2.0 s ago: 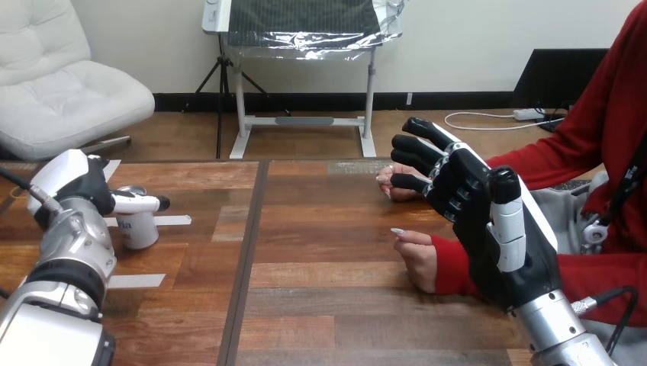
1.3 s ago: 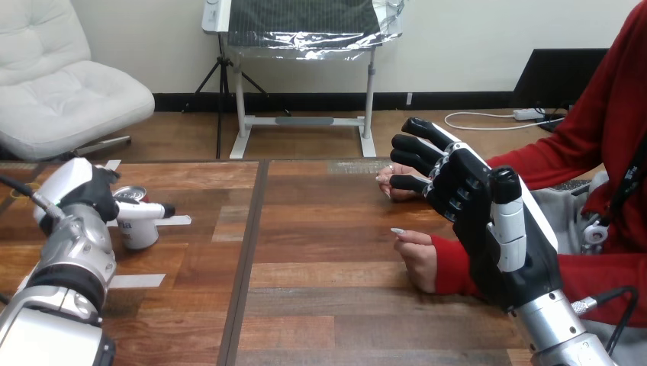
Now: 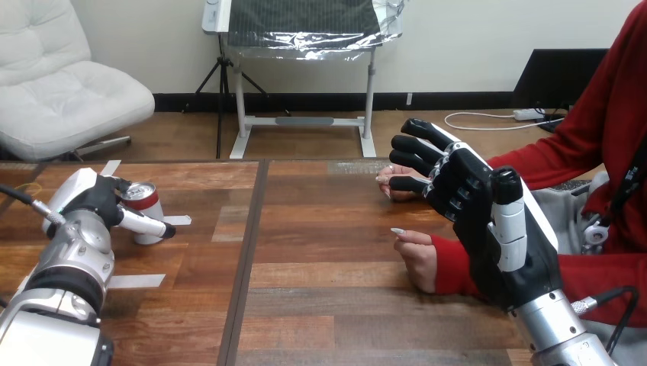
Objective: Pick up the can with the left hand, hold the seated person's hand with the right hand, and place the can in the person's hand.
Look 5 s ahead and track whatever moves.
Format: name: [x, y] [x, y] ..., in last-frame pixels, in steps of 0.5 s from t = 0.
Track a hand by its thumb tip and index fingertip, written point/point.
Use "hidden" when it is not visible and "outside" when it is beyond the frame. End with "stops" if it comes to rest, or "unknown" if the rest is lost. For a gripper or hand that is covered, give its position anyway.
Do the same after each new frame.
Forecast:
red and white can: [145, 213] [146, 212] [148, 211] [153, 213] [157, 218] stops
left robot hand: [175, 233]/[132, 186] [175, 234]/[132, 186] [171, 231]/[134, 188] [169, 224]/[138, 192] [167, 220]/[143, 197] [165, 217]/[143, 198] [162, 214]/[139, 195] [160, 209]/[132, 189] [165, 201]/[125, 174] [170, 192]/[117, 160] [185, 200]/[125, 163]

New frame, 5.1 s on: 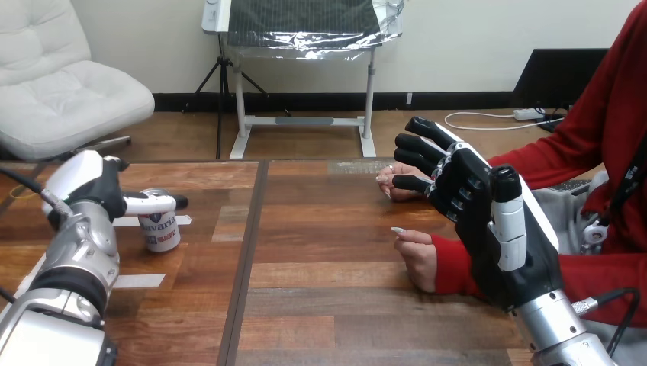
red and white can: [158, 219] [158, 219] [158, 219] [158, 219] [158, 219] [160, 222] [162, 224] [165, 226] [170, 231] stops
left robot hand: [188, 202]/[127, 165] [194, 210]/[134, 171] [197, 215]/[139, 174] [198, 216]/[141, 175] [199, 218]/[144, 176] [209, 226]/[158, 186] [213, 230]/[166, 193] [211, 227]/[168, 194] [206, 234]/[170, 199] [200, 242]/[173, 202] [199, 247]/[174, 203]

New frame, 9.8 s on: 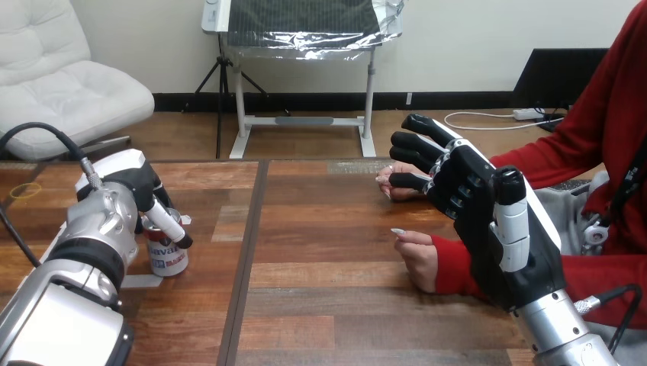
red and white can: [166, 242] [165, 245] [166, 245] [166, 245] [168, 243] [176, 234] [186, 215] [191, 198] [195, 181] [199, 173] [202, 178]
left robot hand: [190, 245]/[175, 210] [189, 246]/[174, 212] [190, 245]/[175, 212] [190, 244]/[175, 212] [192, 242]/[177, 210] [198, 232]/[183, 200] [208, 214]/[192, 182] [213, 198]/[197, 164] [218, 181]/[201, 147] [223, 172]/[206, 138] [227, 177]/[210, 142]
right robot hand: [508, 170]/[402, 123] [508, 170]/[402, 123] [500, 175]/[403, 130] [492, 179]/[403, 136] [481, 184]/[403, 142] [457, 186]/[403, 144] [447, 189]/[407, 145] [431, 195]/[405, 147] [416, 202]/[402, 149] [404, 217]/[402, 157] [402, 239]/[405, 172]
human hand (nearer) on the right: [392, 231]/[396, 246] [391, 232]/[396, 247] [391, 232]/[396, 247] [391, 233]/[396, 247] [391, 234]/[396, 248] [391, 239]/[396, 252] [389, 243]/[394, 255] stops

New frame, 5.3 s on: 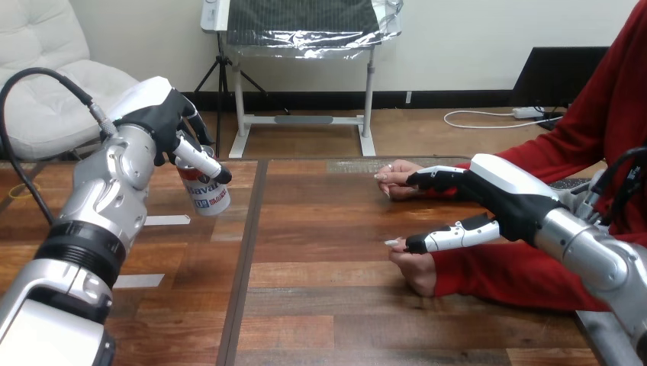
left robot hand: [229, 179]/[212, 145] [233, 174]/[216, 140] [232, 173]/[216, 139] [230, 173]/[213, 138] [228, 173]/[211, 138] [231, 169]/[214, 135] [231, 167]/[214, 134] stops
right robot hand: [405, 245]/[407, 181] [415, 246]/[417, 185] [433, 257]/[434, 200] [446, 271]/[446, 215] [451, 283]/[451, 228] [459, 294]/[455, 234] [471, 300]/[463, 233] [476, 305]/[467, 232] [477, 305]/[467, 230] [474, 301]/[465, 227] [472, 297]/[463, 225]
human hand (nearer) on the right: [386, 243]/[391, 256] [385, 244]/[390, 257] [383, 246]/[390, 258] [381, 247]/[388, 259] [378, 247]/[386, 259] [377, 247]/[385, 259] [373, 248]/[382, 260] [371, 248]/[381, 261] [368, 249]/[379, 261] [366, 250]/[377, 263] [363, 251]/[374, 264]

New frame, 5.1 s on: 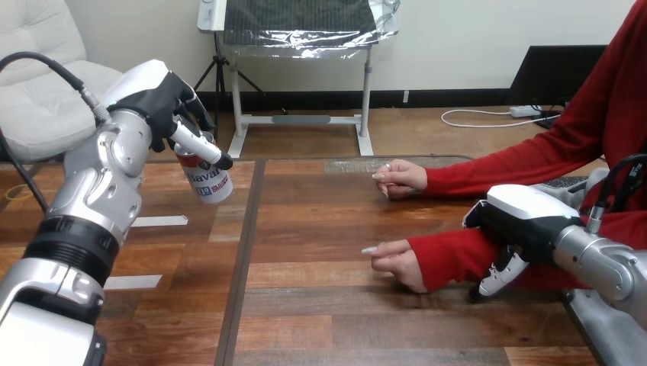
red and white can: [204, 168] [204, 168] [204, 169] [205, 169] [205, 169] [207, 168] [221, 168] [248, 175] [282, 186] [310, 195] [318, 196]
left robot hand: [231, 165]/[213, 129] [231, 165]/[213, 129] [231, 166]/[213, 130] [231, 166]/[214, 131] [232, 166]/[215, 131] [234, 164]/[216, 129] [246, 165]/[229, 130] [272, 172]/[255, 135] [304, 181]/[290, 144] [333, 189]/[320, 153] [344, 193]/[330, 158]
right robot hand: [471, 296]/[463, 224] [468, 285]/[464, 219] [464, 275]/[466, 213] [458, 266]/[467, 208] [451, 256]/[466, 203] [445, 247]/[465, 197] [438, 245]/[460, 195] [427, 243]/[451, 192] [416, 239]/[440, 187] [406, 236]/[431, 183] [401, 236]/[428, 182]
human hand (nearer) on the right: [363, 251]/[374, 264] [364, 233]/[373, 246] [367, 217]/[375, 231] [367, 207]/[375, 221] [366, 199]/[373, 213] [363, 188]/[371, 203] [357, 185]/[364, 201] [351, 182]/[349, 204] [346, 173]/[326, 208] [342, 167]/[307, 213] [341, 180]/[307, 224]

